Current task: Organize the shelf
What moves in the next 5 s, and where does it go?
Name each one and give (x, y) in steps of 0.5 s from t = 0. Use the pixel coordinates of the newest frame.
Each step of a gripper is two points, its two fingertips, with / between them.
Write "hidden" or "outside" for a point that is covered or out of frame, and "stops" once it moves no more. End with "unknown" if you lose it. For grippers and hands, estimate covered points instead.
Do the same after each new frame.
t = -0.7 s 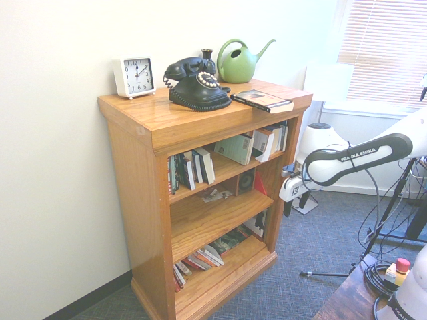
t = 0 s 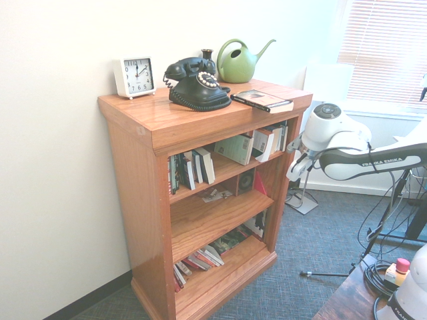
black and orange paperback book: (262, 101) (262, 101) (262, 101) (262, 101) (262, 101) (262, 101) (261, 101) (262, 98) (270, 97) (285, 106) (284, 133)
robot gripper: (292, 185)/(302, 172) (292, 169)/(303, 152) (292, 153)/(304, 132) (282, 131)/(292, 110) (273, 120)/(282, 100) (270, 114)/(277, 98) (271, 110)/(275, 102) (273, 106)/(276, 100) (281, 105)/(284, 99) (294, 114)/(298, 109) (292, 141)/(296, 136)

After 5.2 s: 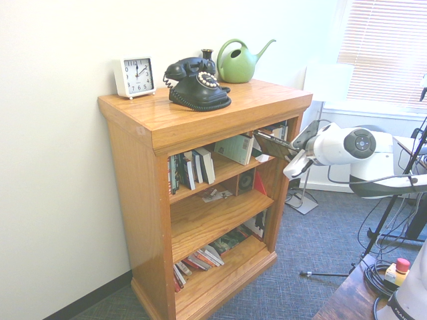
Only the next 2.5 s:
black and orange paperback book: (276, 148) (256, 164) (237, 165) (224, 163) (218, 161) (216, 160)
robot gripper: (284, 155)/(288, 151) (265, 170)/(269, 166) (245, 170)/(249, 166) (232, 167)/(236, 164) (224, 165)/(228, 161) (217, 166)/(229, 158)

